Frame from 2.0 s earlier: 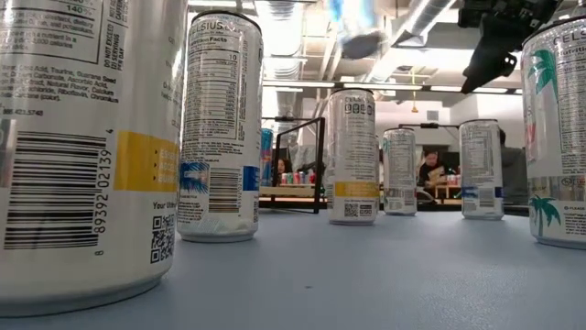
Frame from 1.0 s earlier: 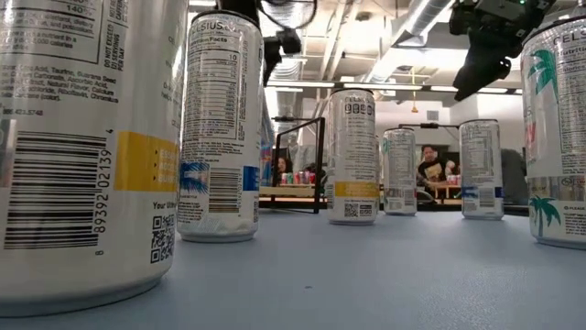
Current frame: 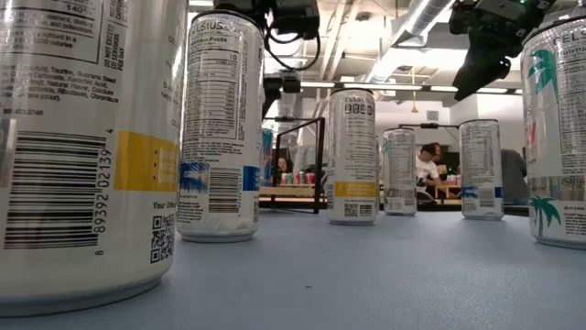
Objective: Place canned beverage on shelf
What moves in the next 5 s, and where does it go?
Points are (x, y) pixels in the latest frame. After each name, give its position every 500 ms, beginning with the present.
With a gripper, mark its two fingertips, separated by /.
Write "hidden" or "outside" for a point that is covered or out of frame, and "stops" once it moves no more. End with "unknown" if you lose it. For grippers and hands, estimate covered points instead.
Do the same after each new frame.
left gripper: (256, 125)/(231, 126) (266, 120)/(232, 121) (276, 115)/(233, 116) (279, 67)/(252, 76) (267, 30)/(255, 43) (220, 48)/(200, 57) (229, 96)/(211, 103) (240, 115)/(220, 120) (249, 126)/(229, 128) (251, 127)/(232, 130) (253, 128)/(235, 131)

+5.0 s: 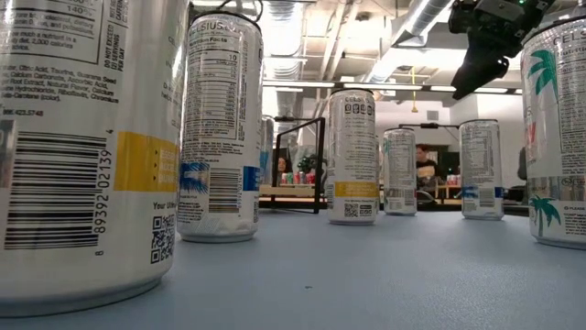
blue and silver Red Bull can: (259, 153) (258, 149) (255, 143) hidden hidden (261, 135) (272, 142) (266, 147) (265, 151) stops
left gripper: (253, 128)/(235, 131) (256, 125)/(239, 128) (255, 120)/(238, 123) (253, 113)/(232, 116) (258, 114)/(234, 115) (269, 120)/(244, 120) (283, 131)/(257, 127) (277, 139)/(251, 135) (276, 144)/(250, 139) stops
right gripper: (452, 98)/(457, 100) (451, 97)/(455, 99) (451, 97)/(455, 99) (448, 95)/(452, 97) (447, 94)/(451, 96) (446, 97)/(450, 99) (442, 109)/(446, 111) stops

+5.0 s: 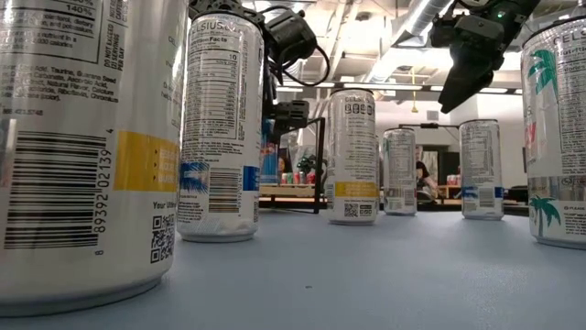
left gripper: (275, 144)/(249, 139) (276, 143)/(248, 139) (280, 139)/(242, 136) (279, 128)/(238, 124) (275, 73)/(240, 72) (262, 13)/(236, 18) (246, 10)/(218, 15) stops
right gripper: (440, 111)/(445, 114) (440, 111)/(445, 114) (441, 111)/(446, 114) (442, 112)/(447, 114) (455, 101)/(459, 104) (474, 86)/(480, 90) outside outside outside outside outside

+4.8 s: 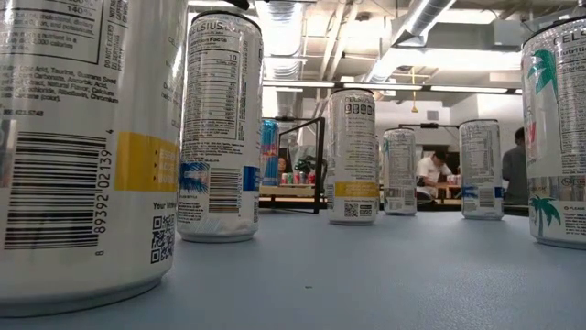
silver and light blue Red Bull can: hidden hidden hidden hidden hidden hidden (461, 110) (359, 118) (309, 132) (297, 137) (303, 135)
left gripper: (248, 10)/(221, 15) (248, 9)/(221, 15) (249, 8)/(221, 14) (249, 8)/(222, 14) (249, 8)/(222, 14) (249, 8)/(222, 14) (249, 8)/(221, 14) (248, 9)/(221, 14) (238, 12)/(212, 17) (233, 14)/(207, 20) (233, 16)/(207, 22)
right gripper: outside outside outside outside outside (543, 68)/(564, 68) (453, 101)/(476, 102) (354, 107)/(375, 110) (302, 123)/(324, 123) (289, 129)/(312, 128) (294, 126)/(317, 127)

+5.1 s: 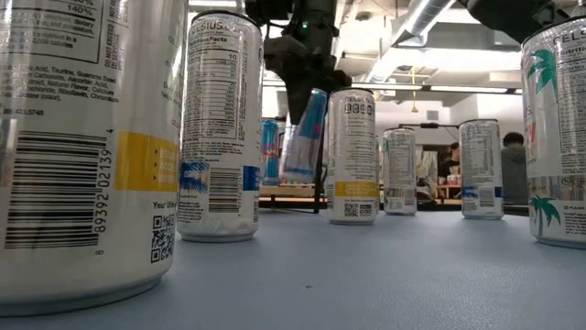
silver and light blue Red Bull can: (304, 135) (299, 140) (295, 145) (289, 145) (279, 144) (277, 144) (271, 144) (272, 152) (273, 166) stops
left gripper: (233, 16)/(207, 22) outside outside outside outside outside outside outside outside (245, 39)/(227, 48) (267, 45)/(256, 58)
right gripper: (295, 126)/(318, 126) (290, 128)/(312, 128) (286, 130)/(308, 129) (279, 127)/(301, 128) (270, 125)/(291, 126) (269, 125)/(290, 126) (265, 122)/(285, 122) (263, 122)/(287, 117) (247, 112)/(274, 113) outside outside

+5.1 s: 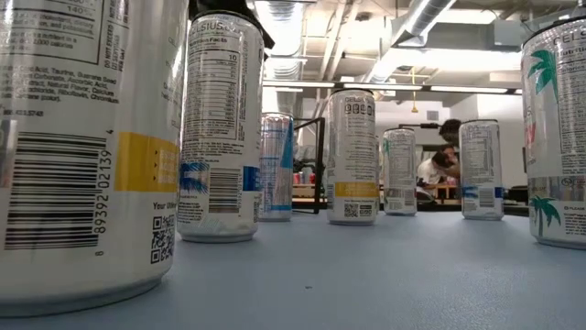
silver and light blue Red Bull can: (273, 167) (273, 167) (273, 167) (274, 167) (272, 167) (272, 167) (272, 167) (272, 158) (284, 116) (266, 88) hidden
left gripper: (273, 47)/(263, 60) (291, 76)/(277, 83) (295, 100)/(275, 104) (292, 111)/(268, 116) (291, 113)/(268, 118) (293, 118)/(270, 123) (295, 124)/(273, 127) (288, 123)/(270, 126) (294, 75)/(277, 81) (266, 51)/(251, 60) (250, 72)/(234, 79)

